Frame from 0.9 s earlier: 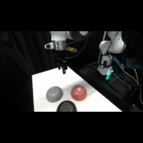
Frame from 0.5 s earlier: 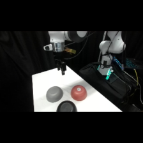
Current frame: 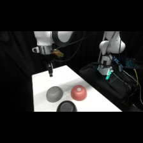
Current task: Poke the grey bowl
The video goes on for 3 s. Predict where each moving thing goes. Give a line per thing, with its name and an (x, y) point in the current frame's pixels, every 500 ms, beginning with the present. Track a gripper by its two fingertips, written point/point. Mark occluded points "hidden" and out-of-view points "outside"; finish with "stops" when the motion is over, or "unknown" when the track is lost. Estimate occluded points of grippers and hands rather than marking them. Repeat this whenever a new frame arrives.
black robot gripper: (51, 76)/(50, 72) (50, 81)/(49, 78) (49, 85)/(49, 84) (51, 89)/(51, 88) (52, 91)/(52, 90) (51, 89)/(51, 87) (48, 82)/(48, 77)

